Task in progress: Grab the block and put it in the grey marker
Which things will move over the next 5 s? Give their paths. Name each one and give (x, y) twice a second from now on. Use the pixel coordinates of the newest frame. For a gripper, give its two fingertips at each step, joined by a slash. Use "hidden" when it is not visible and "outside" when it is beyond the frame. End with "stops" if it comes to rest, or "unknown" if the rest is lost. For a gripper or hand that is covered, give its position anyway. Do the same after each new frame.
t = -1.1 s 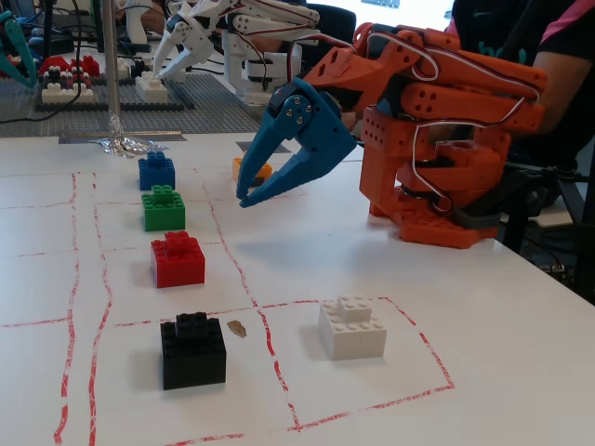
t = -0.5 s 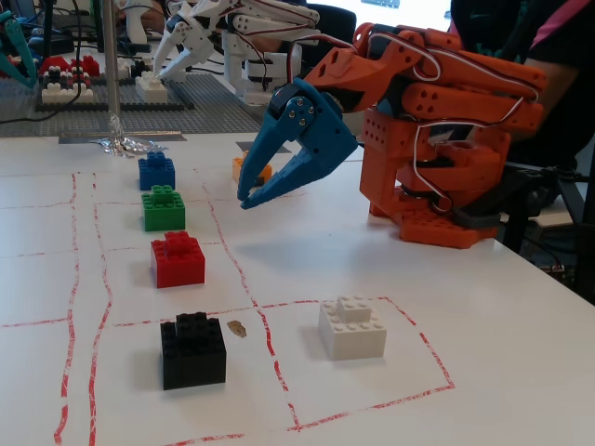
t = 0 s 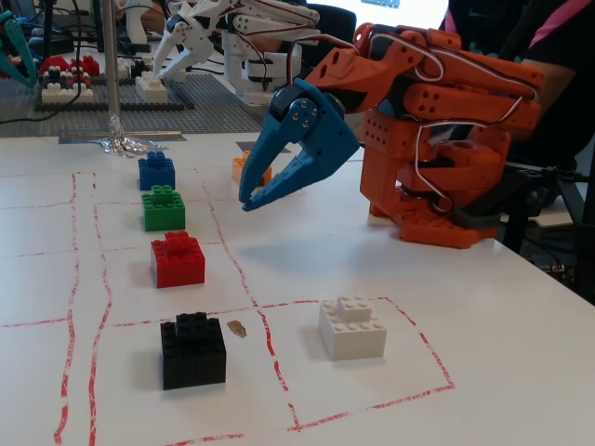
orange block: (252, 170) (252, 170) (252, 170) (252, 170) (252, 170) (252, 170) (252, 170) (252, 170) (252, 170) (247, 127) (258, 119)
gripper: (252, 210)/(252, 210) (252, 210)/(252, 210) (256, 216)/(256, 216) (250, 161)/(250, 161) (282, 144)/(279, 143) (279, 143)/(249, 134) (274, 162)/(249, 153) (267, 182)/(247, 172) (261, 184)/(252, 178) (264, 150)/(243, 144) (289, 117)/(259, 116)

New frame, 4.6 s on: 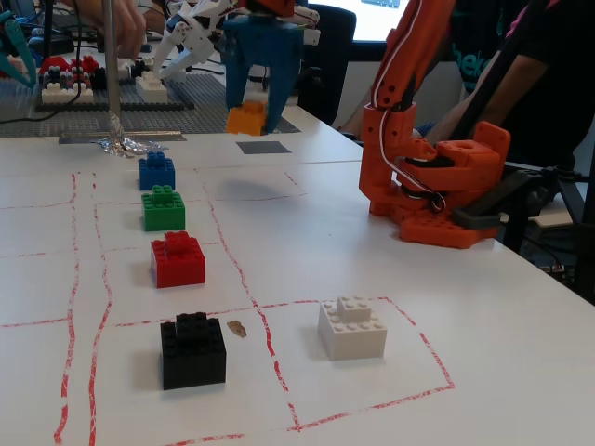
orange block: (246, 119) (261, 119) (274, 125) (273, 137) (267, 136) stops
gripper: (266, 136)/(241, 131) (288, 114)/(260, 113) (290, 134)/(264, 134) (286, 142)/(261, 142) (280, 141)/(256, 139) (295, 145)/(245, 145) (285, 91)/(238, 88) (265, 114)/(265, 114) (238, 149)/(238, 149) (250, 207)/(250, 207) (243, 202)/(243, 202)

